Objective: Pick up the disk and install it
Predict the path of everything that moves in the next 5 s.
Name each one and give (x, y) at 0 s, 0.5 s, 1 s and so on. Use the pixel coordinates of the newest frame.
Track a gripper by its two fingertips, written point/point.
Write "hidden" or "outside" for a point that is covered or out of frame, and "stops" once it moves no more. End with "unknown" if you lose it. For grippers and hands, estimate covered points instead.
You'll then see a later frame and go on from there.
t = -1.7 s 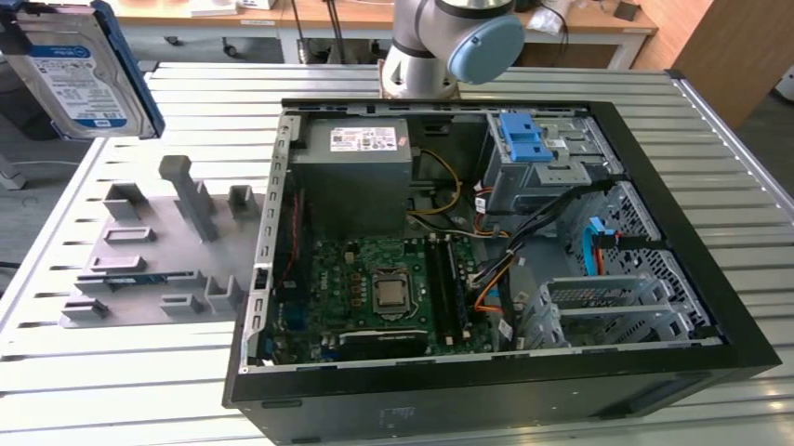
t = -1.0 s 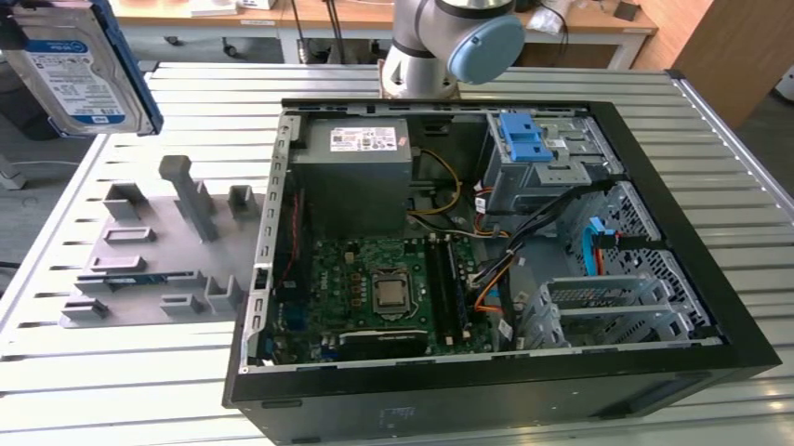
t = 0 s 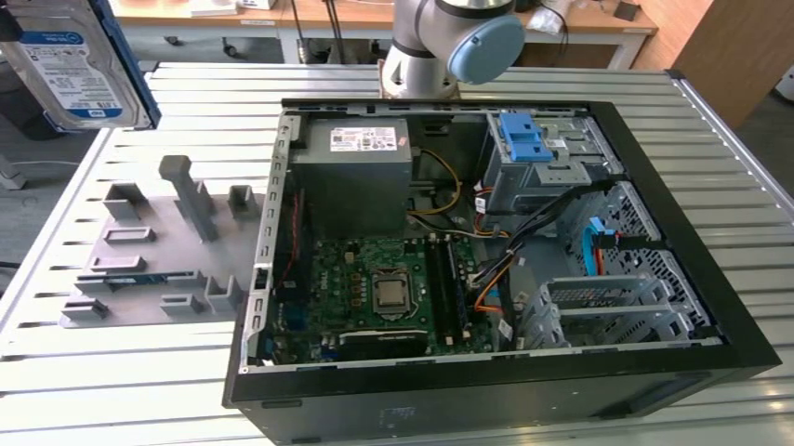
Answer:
hard disk in blue caddy: (78, 61) (75, 54) (70, 45) (66, 35) (62, 29) (59, 26) (57, 29) (54, 35) (54, 38) stops
gripper: (23, 26)/(10, 41) (17, 17)/(3, 31) (9, 6)/outside outside outside outside outside outside outside outside outside

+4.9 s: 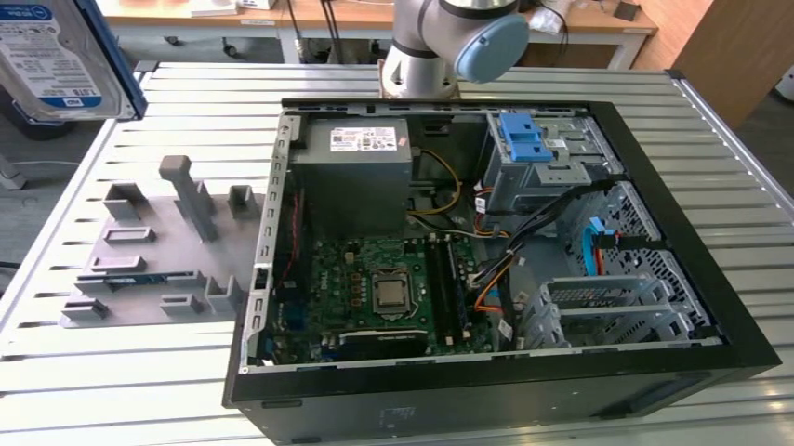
hard disk in blue caddy: (57, 41) (61, 43) (65, 46) (68, 48) (73, 50) (79, 53) (85, 55) (91, 57) (96, 59) (101, 60) (109, 62)
gripper: outside outside outside outside (4, 8)/outside (11, 10)/outside (17, 11)/(1, 28) (23, 13)/(7, 29) (28, 14)/(12, 31) (34, 16)/(18, 32) (41, 17)/(26, 33)

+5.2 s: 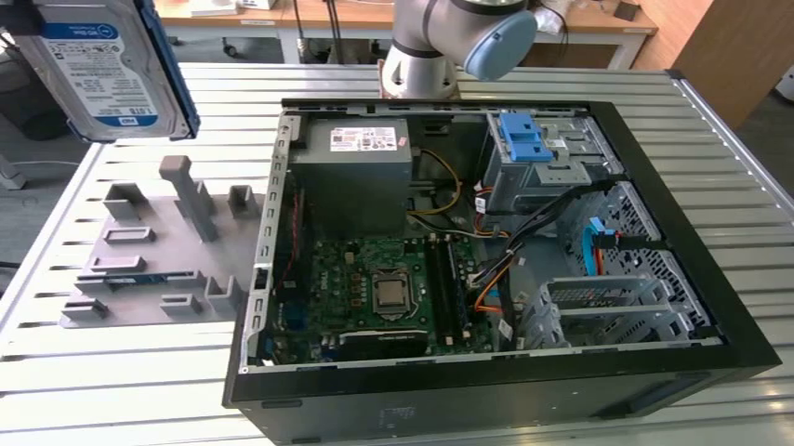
hard disk in blue caddy: (112, 63) (119, 65) (126, 66) (133, 67) (142, 69) (150, 70) (158, 72) (165, 73) (173, 75) (181, 76) (190, 77)
gripper: (45, 18)/(29, 34) (53, 19)/(38, 36) (61, 21)/(46, 37) (69, 22)/(55, 39) (79, 23)/(65, 40) (88, 24)/(74, 41) (97, 25)/(84, 42) (106, 27)/(93, 43) (115, 28)/(103, 45) (124, 29)/(112, 46) (133, 30)/(122, 47)

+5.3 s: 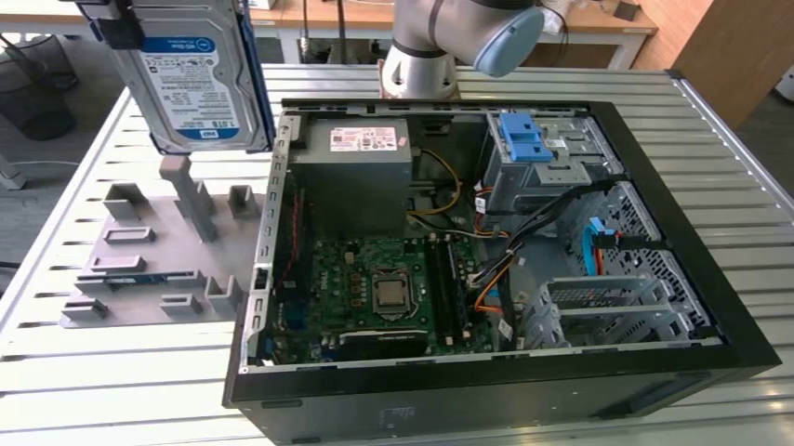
hard disk in blue caddy: (195, 77) (206, 79) (216, 80) (225, 81) (232, 82) (240, 83) (248, 84) (256, 86) (264, 86) (272, 86) (280, 87)
gripper: (139, 31)/(128, 48) (151, 32)/(140, 49) (162, 33)/(152, 51) (171, 34)/(162, 52) (181, 35)/(172, 53) (190, 37)/(181, 54) (197, 38)/(189, 56) (206, 40)/(198, 57) (213, 40)/(205, 58) (220, 40)/(213, 59) (231, 41)/(225, 60)

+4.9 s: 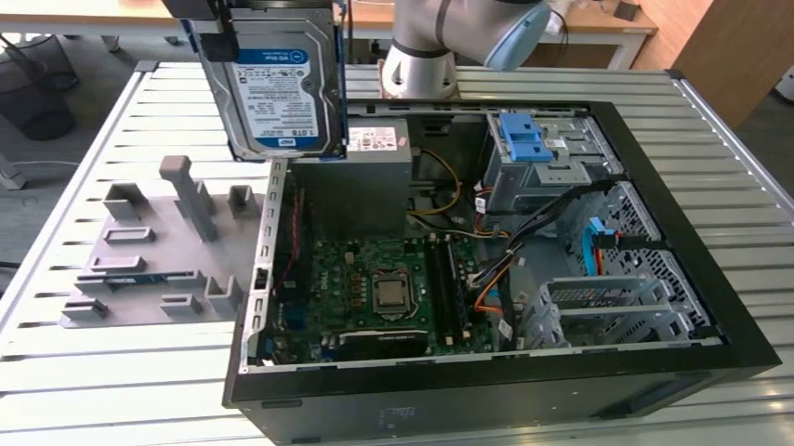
hard disk in blue caddy: (278, 87) (290, 87) (301, 88) (309, 89) (315, 91) (319, 94) (328, 95) (338, 96) (347, 97) (357, 98) (367, 99)
gripper: (229, 41)/(223, 60) (241, 42)/(235, 61) (252, 43)/(247, 62) (263, 44)/(258, 63) (267, 47)/(262, 66) (271, 49)/(266, 69) (280, 51)/(276, 71) (291, 52)/(287, 72) (301, 53)/(298, 73) (312, 54)/(309, 74) (322, 55)/(320, 75)

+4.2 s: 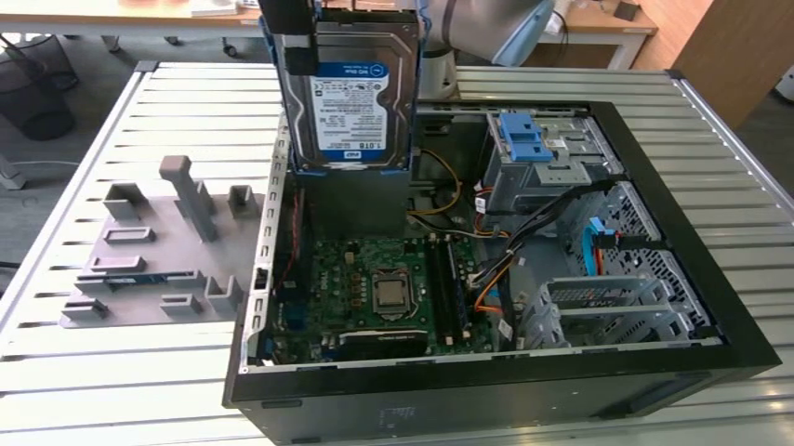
hard disk in blue caddy: (351, 98) (361, 99) (371, 99) (381, 100) (391, 101) (400, 102) (409, 103) (417, 103) (425, 105) stops
gripper: (306, 53)/(303, 73) (316, 54)/(314, 74) (327, 55)/(325, 75) (337, 56)/(336, 76) (347, 57)/(346, 77) (356, 58)/(355, 78) (365, 59)/(365, 79) (373, 60)/(374, 80) (381, 61)/(382, 81) (389, 62)/(390, 82) (390, 62)/(391, 82)

